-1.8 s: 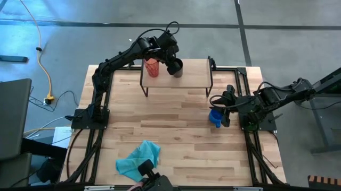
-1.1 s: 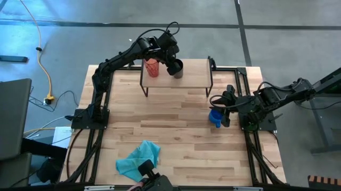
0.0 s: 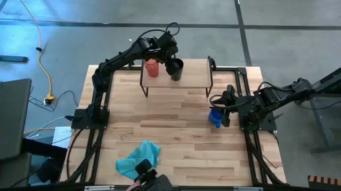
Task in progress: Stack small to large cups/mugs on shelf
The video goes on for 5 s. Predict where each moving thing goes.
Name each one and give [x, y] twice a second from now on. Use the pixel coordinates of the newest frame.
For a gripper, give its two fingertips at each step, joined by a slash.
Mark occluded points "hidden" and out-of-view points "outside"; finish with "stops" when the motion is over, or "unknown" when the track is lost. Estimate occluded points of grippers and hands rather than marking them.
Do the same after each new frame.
robot's left gripper: [171, 58]/[174, 62] [171, 56]/[174, 60] [175, 58]/[178, 61] [172, 56]/[175, 59] [171, 54]/[174, 58] [170, 53]/[173, 57] [173, 48]/[176, 52] [162, 43]/[164, 48] [147, 76]/[146, 81] [146, 77]/[143, 83] [145, 72]/[143, 78]
robot's right gripper: [210, 107]/[210, 103] [210, 107]/[210, 103] [209, 107]/[210, 104] [209, 108]/[210, 104] [209, 108]/[209, 104] [208, 108]/[209, 104] [208, 108]/[209, 104] [213, 112]/[214, 108] [222, 110]/[223, 107] [223, 115]/[225, 112] [221, 108]/[223, 105]

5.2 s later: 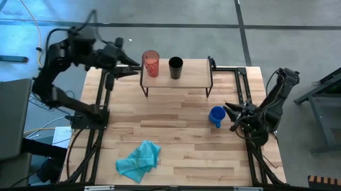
robot's left gripper: [140, 67]/[139, 74] [129, 70]/[129, 75] [130, 76]/[130, 81] stops
robot's right gripper: [223, 106]/[225, 103] [225, 106]/[226, 103] [217, 119]/[218, 117] [215, 128]/[216, 127] [222, 126]/[223, 126] [218, 128]/[221, 126] [216, 126]/[220, 125] [215, 127]/[219, 126] [217, 127]/[218, 126] [218, 121]/[219, 121] [213, 125]/[216, 125]

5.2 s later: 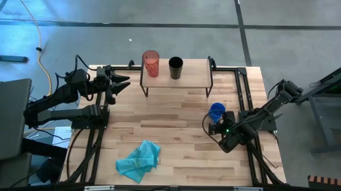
blue mug: [216, 112] [216, 112] [216, 112] [216, 112] [216, 112] [216, 112] [216, 112] [216, 112] [214, 111] [212, 110] [209, 96]
robot's right gripper: [213, 125]/[216, 125] [215, 121]/[218, 121] [215, 124]/[219, 124] [214, 123]/[218, 123] [215, 120]/[219, 120] [216, 119]/[219, 120] [214, 121]/[218, 121] [216, 119]/[218, 119] [214, 120]/[215, 120] [213, 118]/[214, 118] [212, 105]/[212, 105]

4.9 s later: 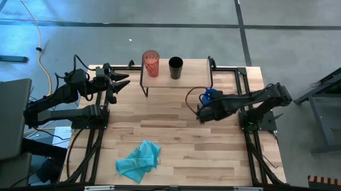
blue mug: [210, 98] [208, 87] [203, 77] [199, 70] stops
robot's right gripper: [213, 107]/[213, 107] [210, 97]/[210, 97] [205, 87]/[205, 87] [202, 78]/[203, 78] [198, 75]/[199, 75] [197, 76]/[198, 76] [202, 70]/[202, 70] [201, 74]/[201, 74] stops

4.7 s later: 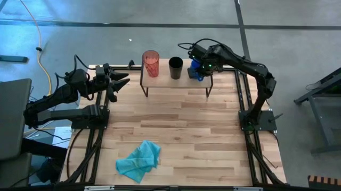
robot's right gripper: [201, 76]/[201, 76] [202, 76]/[202, 76] [201, 76]/[203, 76] [199, 76]/[200, 76] [199, 75]/[201, 75] [199, 76]/[201, 76] [197, 75]/[200, 75] [196, 75]/[200, 75] [194, 75]/[198, 75] [194, 76]/[199, 76] [193, 71]/[197, 70]

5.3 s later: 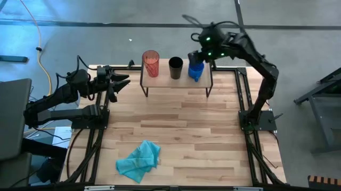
robot's left gripper: [130, 76]/[131, 80] [129, 74]/[130, 78] [133, 77]/[132, 82] [133, 80]/[132, 86] [130, 84]/[129, 89] [130, 83]/[129, 88] [132, 84]/[131, 89] [134, 90]/[133, 96] [136, 92]/[136, 97] [143, 91]/[143, 96] [138, 93]/[138, 97]
robot's right gripper: [191, 60]/[195, 59] [212, 50]/[216, 46] [238, 54]/[240, 48] [260, 65]/[260, 58] [255, 75]/[255, 68] [240, 80]/[238, 74] [234, 84]/[232, 78] [225, 87]/[224, 81] [225, 85]/[224, 80] stops

